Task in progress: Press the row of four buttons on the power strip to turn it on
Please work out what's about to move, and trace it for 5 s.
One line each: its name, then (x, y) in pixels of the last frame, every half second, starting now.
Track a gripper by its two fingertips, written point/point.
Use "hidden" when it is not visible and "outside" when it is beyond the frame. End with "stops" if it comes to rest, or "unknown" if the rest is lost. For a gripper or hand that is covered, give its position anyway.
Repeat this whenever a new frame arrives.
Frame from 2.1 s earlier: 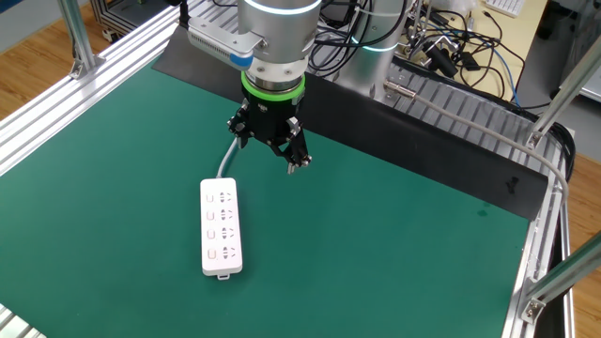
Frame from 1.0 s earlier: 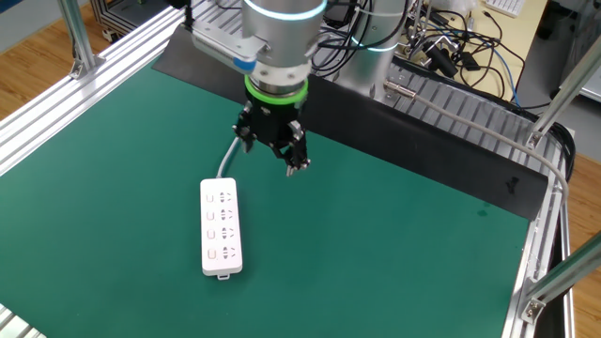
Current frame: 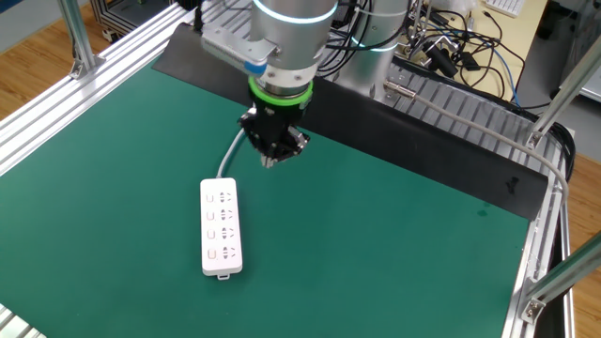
gripper: (268, 166)/(267, 165) (238, 175)/(238, 175) (219, 170)/(219, 170) (218, 174)/(218, 174) (218, 173)/(218, 173) (219, 173)/(219, 173) (218, 173)/(218, 173) (218, 174)/(218, 174) (208, 168)/(208, 168) (201, 154)/(201, 154) (207, 161)/(207, 161)

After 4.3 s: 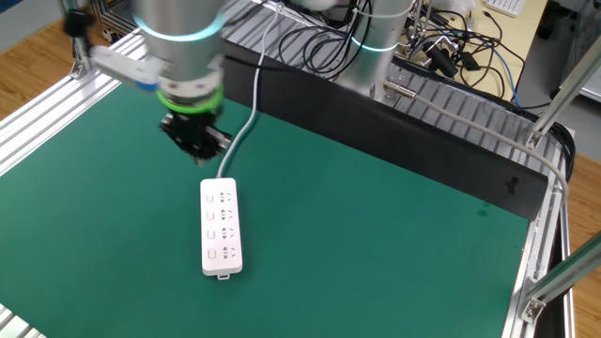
gripper: (200, 164)/(200, 164) (206, 152)/(206, 152) (209, 163)/(209, 163) (208, 172)/(208, 172) (212, 176)/(212, 176) (213, 179)/(213, 179) (213, 180)/(213, 180) (213, 178)/(213, 178) (212, 180)/(207, 178) (215, 187)/(198, 181) (209, 196)/(191, 190)

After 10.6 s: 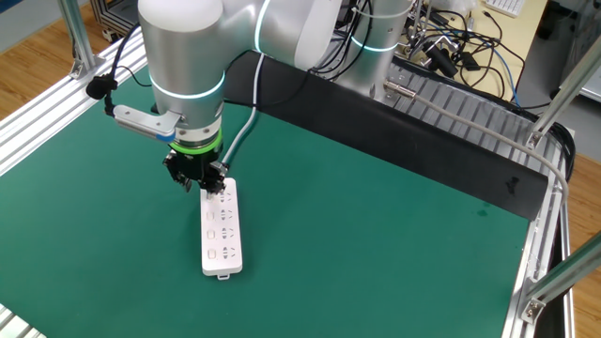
gripper: (207, 197)/(189, 191) (211, 203)/(194, 197) (209, 207)/(192, 201) (209, 212)/(191, 205) stops

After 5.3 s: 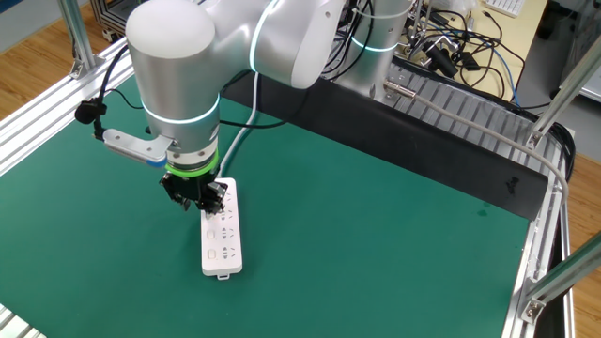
gripper: (206, 215)/(188, 209) (207, 215)/(189, 209) (208, 215)/(190, 209) (211, 219)/(193, 212) (213, 221)/(195, 214) (211, 221)/(193, 214) (211, 225)/(193, 218) stops

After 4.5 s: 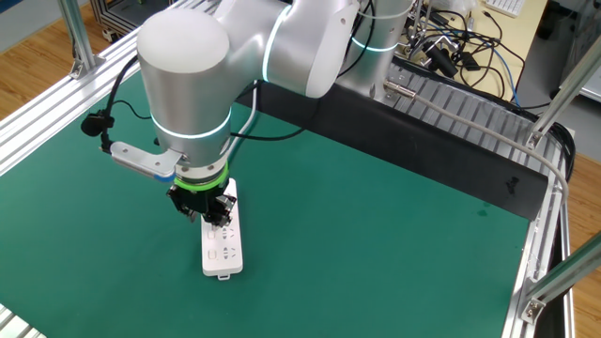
gripper: (213, 228)/(195, 221) (212, 228)/(196, 220) (211, 229)/(195, 222) (205, 237)/(187, 230) stops

